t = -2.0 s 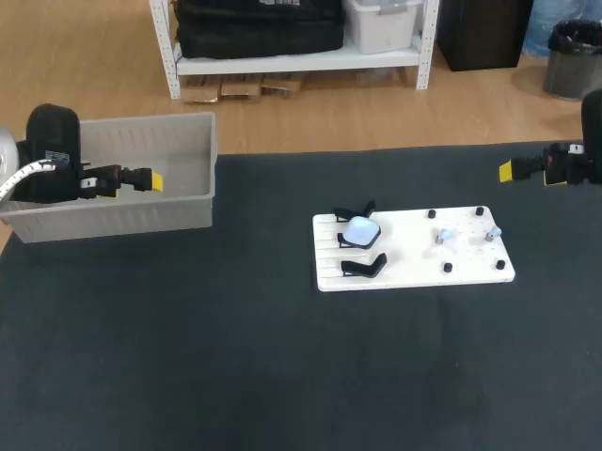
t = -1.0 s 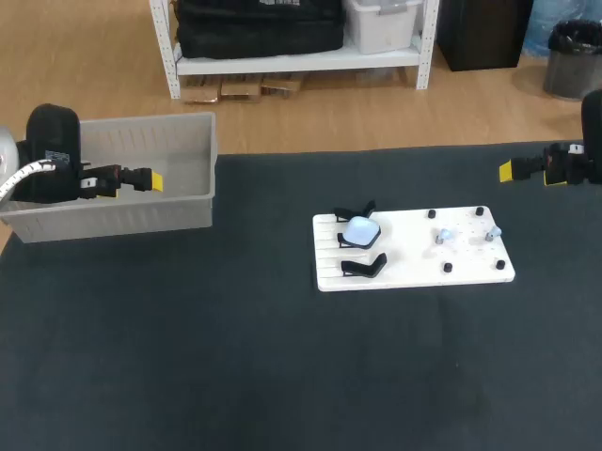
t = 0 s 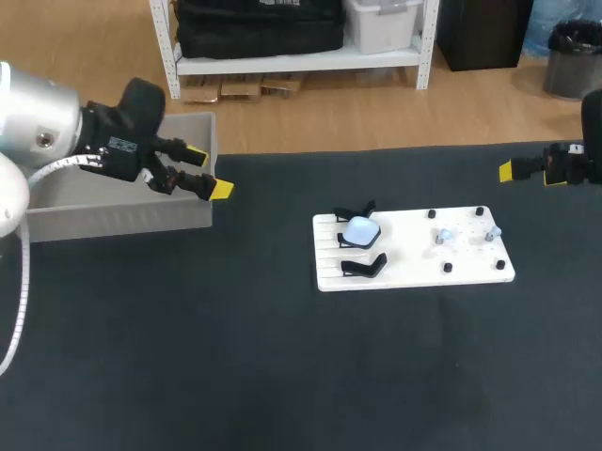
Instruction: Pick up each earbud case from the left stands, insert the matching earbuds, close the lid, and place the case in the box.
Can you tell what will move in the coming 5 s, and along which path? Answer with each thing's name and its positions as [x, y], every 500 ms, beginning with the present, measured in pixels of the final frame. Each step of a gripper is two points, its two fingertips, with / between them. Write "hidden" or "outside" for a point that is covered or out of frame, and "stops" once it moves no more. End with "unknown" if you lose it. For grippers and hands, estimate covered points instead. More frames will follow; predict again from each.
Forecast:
light blue earbud case: [361, 231] [361, 231] [361, 231] [361, 231] [361, 231] [361, 231] [361, 231] [361, 231] [361, 231] [361, 227] [359, 218]
robot's left gripper: [204, 161]/[227, 189] [250, 164]/[254, 205] [276, 175]/[275, 213] [277, 182]/[274, 219] [299, 197]/[293, 234] [322, 205]/[315, 239] [336, 217]/[330, 240] [348, 224]/[344, 240] [355, 226]/[353, 239] [358, 228]/[357, 240] [361, 230]/[360, 240]

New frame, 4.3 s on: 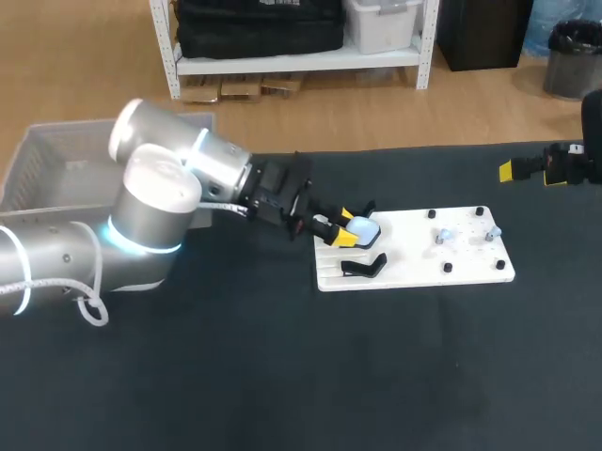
light blue earbud case: [361, 231] [360, 222] [359, 212] [357, 203] [352, 204] [352, 205] [364, 212] [368, 213] stops
robot's left gripper: [357, 228]/[355, 240] [361, 230]/[360, 241] [362, 231]/[361, 240] [360, 203]/[358, 213] [355, 202]/[355, 213] [354, 203]/[354, 214] [366, 211]/[367, 222] [373, 211]/[373, 222] stops
robot's right gripper: [504, 178]/[545, 182] [504, 178]/[545, 182] [504, 178]/[545, 182] [504, 178]/[545, 182] [504, 178]/[545, 182] [504, 178]/[545, 182] [497, 186]/[537, 189] [468, 209]/[506, 206] [448, 222]/[486, 217] [403, 225]/[444, 217] [375, 230]/[419, 221]

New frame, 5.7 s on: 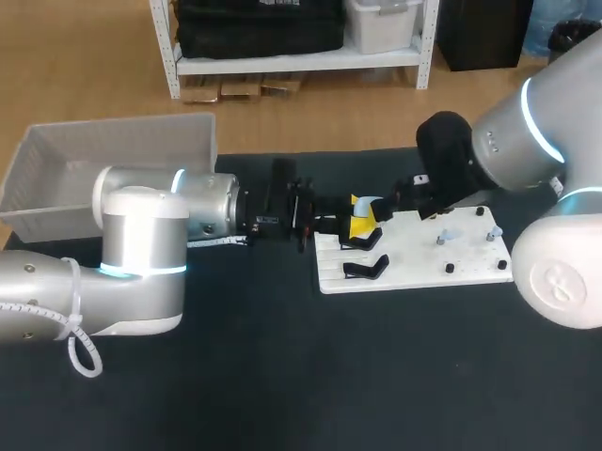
robot's right gripper: [374, 222]/[420, 217] [377, 220]/[423, 216] [378, 221]/[424, 217] [377, 209]/[423, 206] [422, 194]/[469, 185] [467, 228]/[518, 215] [487, 242]/[525, 224] [490, 245]/[512, 231] [487, 242]/[506, 231] stops

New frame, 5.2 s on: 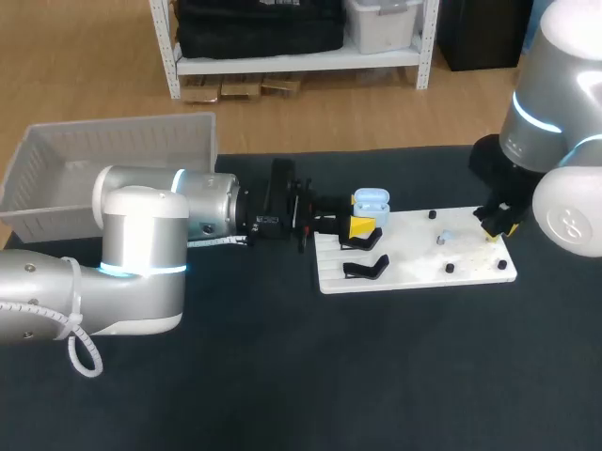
light blue earbud case: [371, 209] [371, 209] [371, 209] [371, 209] [371, 209] [373, 209] [377, 210] [382, 210] [386, 211] [397, 214] [397, 214]
light blue earbud: hidden hidden hidden [464, 191] [450, 190] [435, 191] [422, 192] [413, 195] [410, 198] [415, 198] [415, 201]
robot's left gripper: [374, 211]/[374, 222] [374, 211]/[374, 222] [374, 211]/[374, 222] [374, 211]/[374, 222] [374, 211]/[374, 222] [375, 211]/[375, 222] [380, 212]/[380, 224] [384, 211]/[384, 223] [388, 214]/[388, 225] [400, 217]/[400, 228] [400, 217]/[400, 228]
robot's right gripper: [492, 240]/[505, 233] [496, 237]/[503, 233] [492, 216]/[502, 213] [450, 198]/[460, 195] [450, 198]/[461, 196] [426, 196]/[437, 198] [423, 192]/[434, 194] [411, 200]/[422, 201] [411, 201]/[422, 203] stops

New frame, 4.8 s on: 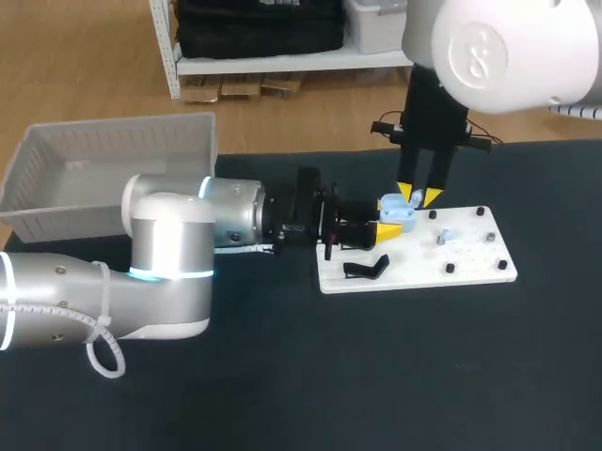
light blue earbud case: [397, 214] [397, 214] [397, 214] [397, 214] [398, 214] [398, 214] [398, 214] [392, 216] [379, 219] [374, 221] [372, 222]
light blue earbud: [416, 199] [413, 204] [410, 203] [410, 204] [409, 204] [409, 205] [407, 208] [401, 212] [387, 215] [383, 217] [380, 219]
robot's left gripper: [400, 217]/[400, 228] [400, 217]/[400, 228] [400, 217]/[400, 228] [400, 217]/[400, 228] [400, 217]/[400, 229] [400, 217]/[400, 229] [400, 217]/[400, 228] [400, 216]/[400, 228] [381, 221]/[381, 232] [373, 224]/[373, 236] [373, 224]/[373, 236]
robot's right gripper: [414, 203]/[425, 205] [411, 207]/[422, 209] [408, 207]/[419, 209] [409, 208]/[420, 210] [409, 211]/[419, 212] [408, 212]/[418, 213] [403, 212]/[420, 215] [392, 196]/[415, 202] [432, 178]/[459, 187] [444, 212]/[468, 219] [441, 231]/[464, 234]

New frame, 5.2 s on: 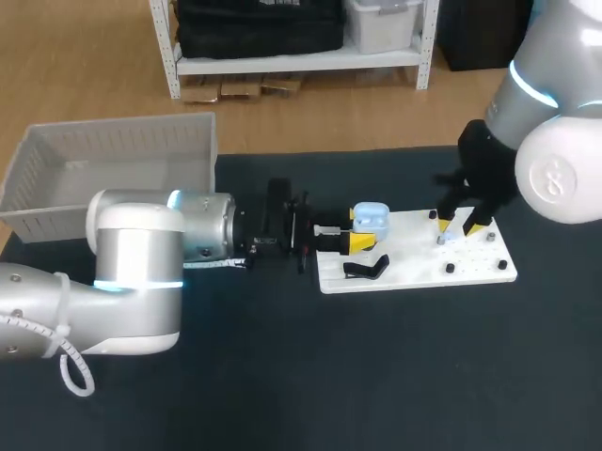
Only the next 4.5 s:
light blue earbud: [447, 235] [447, 235] [447, 235] [447, 235] [447, 235] [448, 235] [449, 231] [443, 209] [414, 192] [384, 199]
robot's right gripper: [444, 232]/[465, 235] [441, 236]/[465, 239] [443, 236]/[464, 239] [442, 239]/[462, 241] [442, 239]/[457, 241] [444, 240]/[455, 241] [444, 235]/[453, 236] [445, 212]/[455, 214] [407, 190]/[419, 192] [377, 204]/[389, 206]

